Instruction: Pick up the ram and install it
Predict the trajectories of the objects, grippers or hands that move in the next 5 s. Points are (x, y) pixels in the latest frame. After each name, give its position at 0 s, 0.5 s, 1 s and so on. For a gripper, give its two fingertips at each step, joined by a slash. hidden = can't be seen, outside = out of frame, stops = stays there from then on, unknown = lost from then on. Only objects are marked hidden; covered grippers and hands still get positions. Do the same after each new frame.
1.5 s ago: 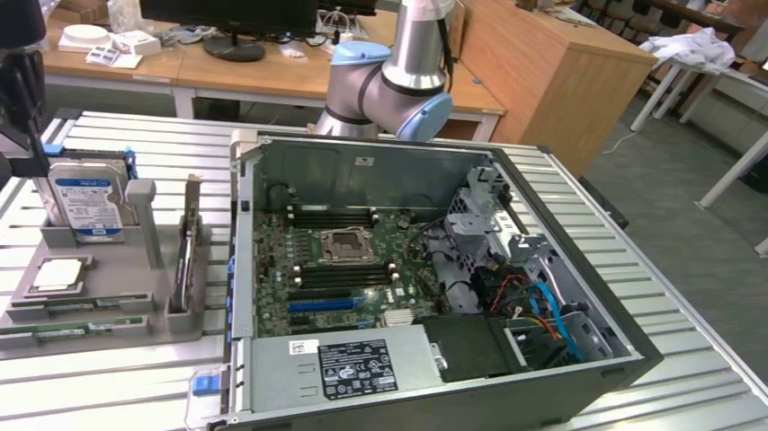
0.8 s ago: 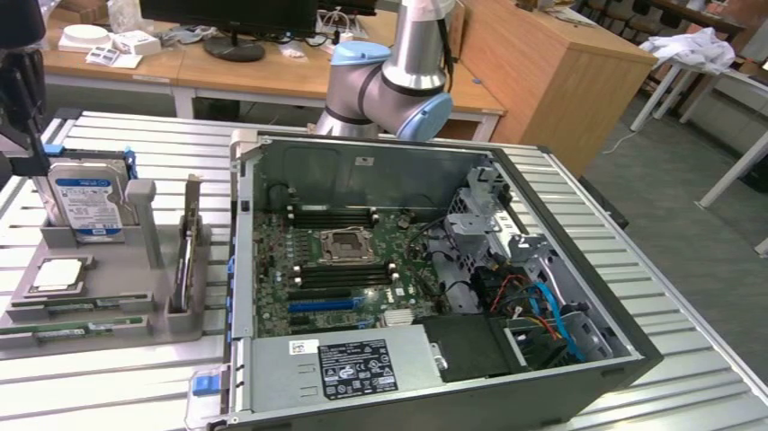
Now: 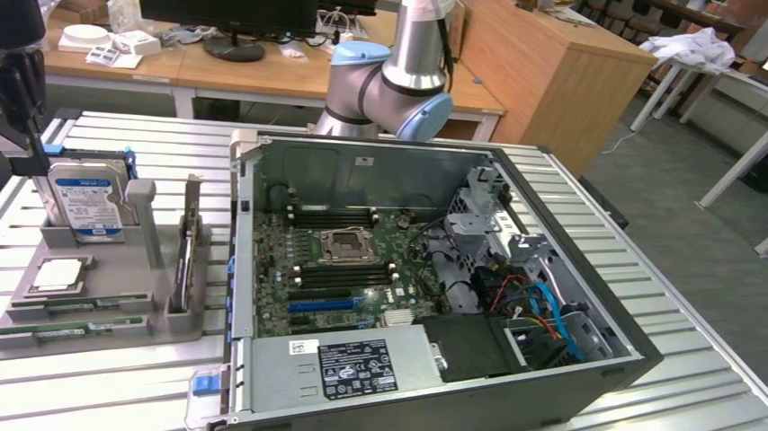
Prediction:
gripper: (35, 170)/(35, 170) (35, 170)/(35, 170) (36, 168)/(34, 173) (37, 166)/(33, 175) (37, 166)/(33, 175) (38, 166)/(33, 175) (38, 166)/(33, 175) (38, 165)/(33, 176) (40, 167)/(33, 181) (43, 174)/(36, 189) (46, 182)/(39, 196)

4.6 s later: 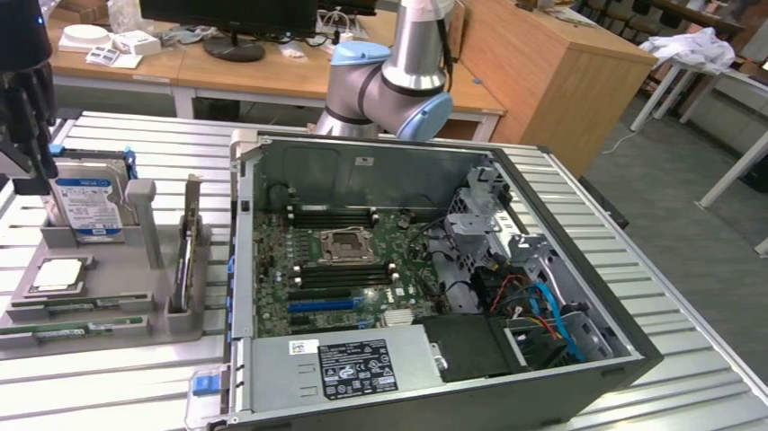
gripper: (44, 176)/(37, 190) (47, 183)/(40, 197) (49, 188)/(42, 202) (50, 190)/(43, 205) (52, 197)/(46, 211) (53, 199)/(46, 213) (54, 201)/(47, 216) (54, 203)/(48, 218) (55, 206)/(49, 220) (56, 209)/(50, 223) (58, 212)/(51, 226)

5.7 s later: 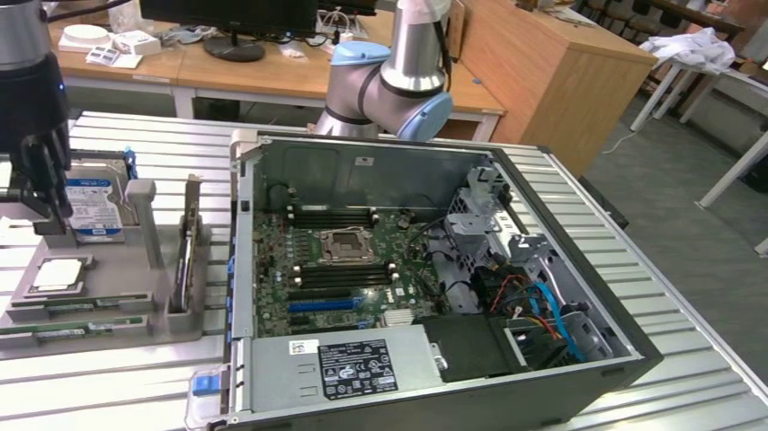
gripper: (59, 216)/(53, 231) (61, 219)/(55, 234) (62, 222)/(56, 236) (63, 225)/(57, 240) (64, 228)/(58, 243) (65, 231)/(59, 245) (66, 233)/(60, 248) (68, 237)/(62, 251) (69, 241)/(64, 256) (71, 245)/(65, 259) (72, 249)/(67, 263)

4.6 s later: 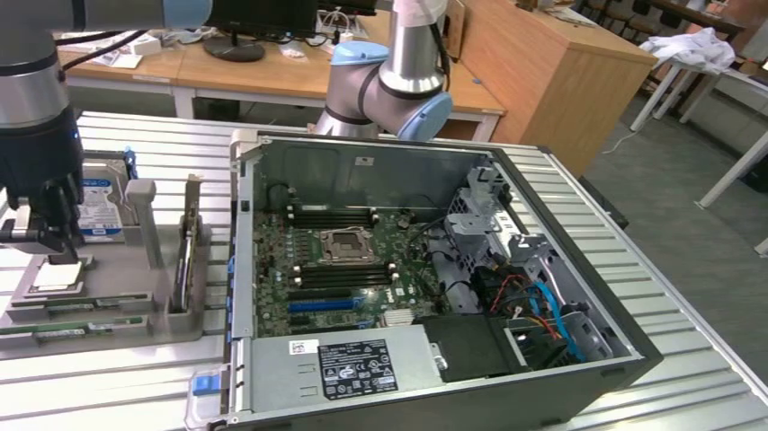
gripper: (71, 246)/(65, 260) (73, 249)/(67, 264) (74, 253)/(68, 268) (75, 257)/(70, 271) (77, 259)/(71, 274) (78, 262)/(72, 277) (79, 265)/(73, 279) (79, 265)/(73, 280) (78, 268)/(72, 283) (76, 273)/(70, 288) (74, 277)/(68, 293)

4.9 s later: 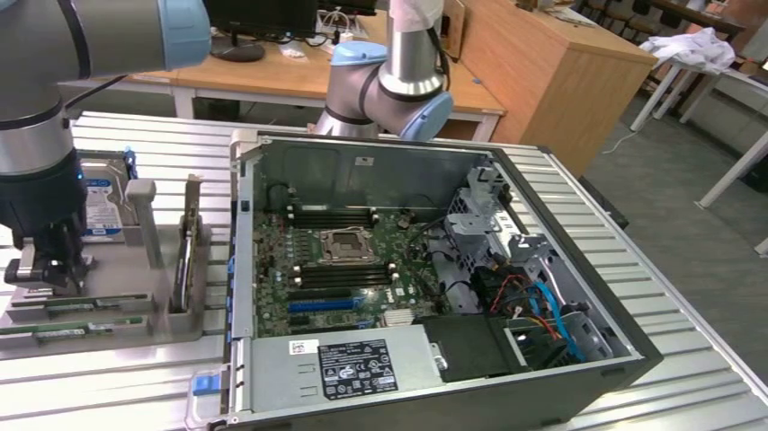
gripper: (74, 277)/(68, 292) (73, 281)/(67, 296) (71, 285)/(65, 301) (69, 289)/(63, 305) stops

